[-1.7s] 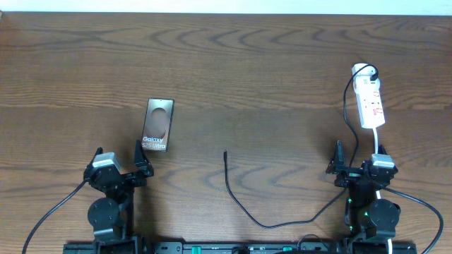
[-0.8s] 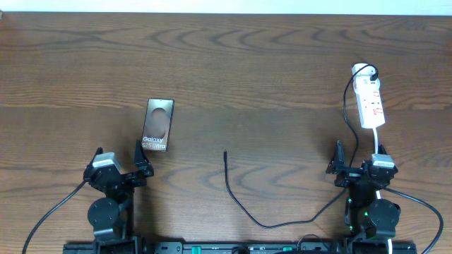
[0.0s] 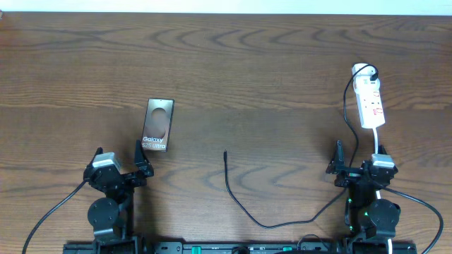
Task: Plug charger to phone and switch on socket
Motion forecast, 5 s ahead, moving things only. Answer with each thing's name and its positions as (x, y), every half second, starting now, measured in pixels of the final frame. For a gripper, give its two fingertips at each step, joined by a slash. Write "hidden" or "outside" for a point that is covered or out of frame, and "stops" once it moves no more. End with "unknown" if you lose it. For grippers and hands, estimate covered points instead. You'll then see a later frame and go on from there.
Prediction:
robot's left gripper: (102, 148)/(138, 142) (101, 149)/(137, 142) (101, 149)/(136, 142) (99, 149)/(135, 142) (84, 133)/(123, 124) (80, 99)/(120, 90) (115, 108)/(136, 104) (131, 107)/(165, 108) (137, 120)/(168, 122) (139, 119)/(170, 121) (141, 123)/(171, 125)

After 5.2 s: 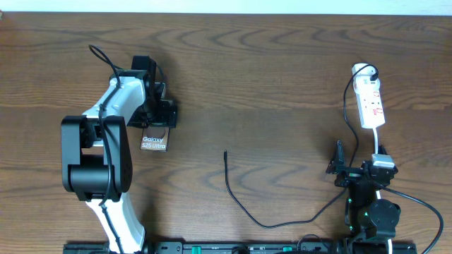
Galaxy smartphone: (157, 125) (157, 125) (157, 125) (157, 125) (157, 125) (156, 125) (156, 125) (157, 121) (170, 103) (203, 82) (210, 72)
robot's left gripper: (142, 124)/(171, 125) (142, 124)/(171, 125) (142, 124)/(171, 125) (142, 123)/(171, 126) (142, 123)/(171, 127) (144, 124)/(169, 126) (145, 124)/(168, 126) (148, 123)/(171, 125) (157, 103)/(181, 103) (200, 86)/(210, 68) (212, 85)/(212, 54)

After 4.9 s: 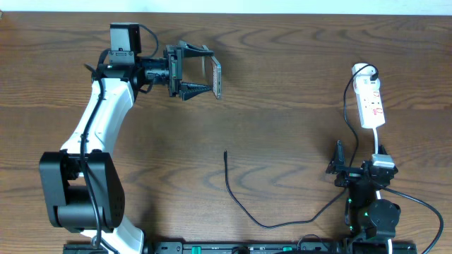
Galaxy smartphone: (212, 73) (202, 69) (202, 69) (200, 71) (192, 81) (183, 92) (179, 97) (179, 98) (179, 98) (183, 100) (199, 105)
robot's left gripper: (211, 83)/(212, 54) (203, 82)/(201, 51) (203, 82)/(201, 51) (203, 82)/(201, 51) (200, 79)/(199, 49) (180, 100)/(185, 74) (173, 109)/(180, 84) (173, 109)/(180, 84) (173, 109)/(180, 84) (175, 110)/(182, 85) (193, 115)/(198, 90)
robot's right gripper: (339, 141)/(378, 146) (339, 141)/(378, 146) (339, 141)/(378, 146) (339, 141)/(378, 146) (339, 141)/(378, 146) (339, 141)/(378, 146) (342, 139)/(382, 143) (348, 114)/(388, 112) (283, 76)/(290, 81) (241, 99)/(244, 101) (205, 106)/(218, 105)

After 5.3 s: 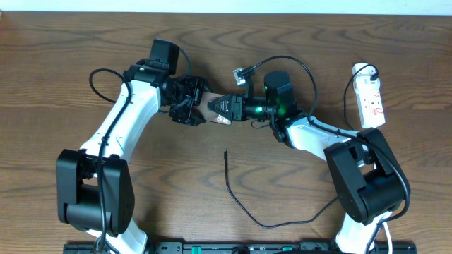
Galaxy smartphone: (208, 107) (211, 105) (211, 85) (212, 65) (209, 60) (202, 59) (191, 52) (158, 52) (146, 57) stops
robot's left gripper: (204, 118)/(210, 92) (204, 116)/(213, 85) (206, 77)/(213, 48) (198, 48)/(207, 25) (197, 46)/(207, 25) (199, 38)/(200, 36) (196, 36)/(196, 35) (147, 34)/(147, 33) (139, 39)/(139, 38) stops
robot's right gripper: (209, 105)/(213, 105) (216, 103)/(216, 103) (247, 62)/(247, 62) (222, 59)/(222, 59) (213, 61)/(213, 61) (210, 58)/(210, 58) (218, 42)/(207, 68) (236, 47)/(233, 65) (208, 114)/(222, 124) (234, 141)/(264, 143) (216, 156)/(247, 156)

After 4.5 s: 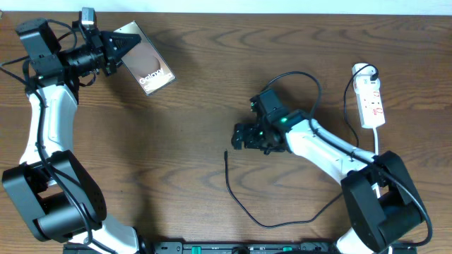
black charger cable: (332, 202) (332, 202) (332, 202) (332, 202) (332, 202) (332, 202) (332, 202) (328, 200) (322, 198) (314, 199) (306, 201)
robot's right gripper: (233, 141)/(263, 144) (216, 157)/(247, 158) (222, 154)/(251, 158) (204, 142)/(236, 143) (214, 151)/(242, 155) (218, 161)/(232, 163) (218, 159)/(229, 161) (224, 156)/(224, 156) (214, 140)/(214, 140) (224, 109)/(224, 109) (204, 130)/(204, 130)

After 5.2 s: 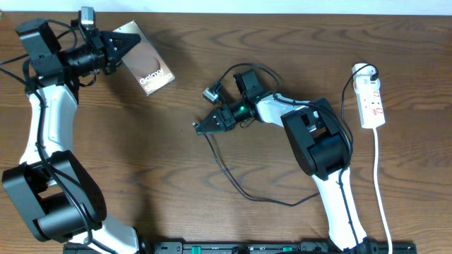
Galaxy smartphone: (144, 58) (141, 52) (141, 52) (143, 52) (145, 53) (149, 54) (151, 53) (150, 52) stops
black charger cable: (302, 202) (288, 190) (286, 188) (285, 187) (282, 181) (280, 180) (280, 178) stops
robot's left gripper: (138, 39)/(138, 38) (134, 33)/(134, 32) (135, 32)/(135, 31) (138, 32)/(138, 32) (141, 32)/(141, 32) (150, 34)/(150, 34) stops
robot's right gripper: (198, 130)/(198, 130) (181, 118)/(181, 118) (181, 114)/(181, 114) (181, 112)/(181, 112) (177, 105)/(177, 105) (176, 101)/(176, 101) (176, 100)/(176, 100) (176, 98)/(176, 98) stops

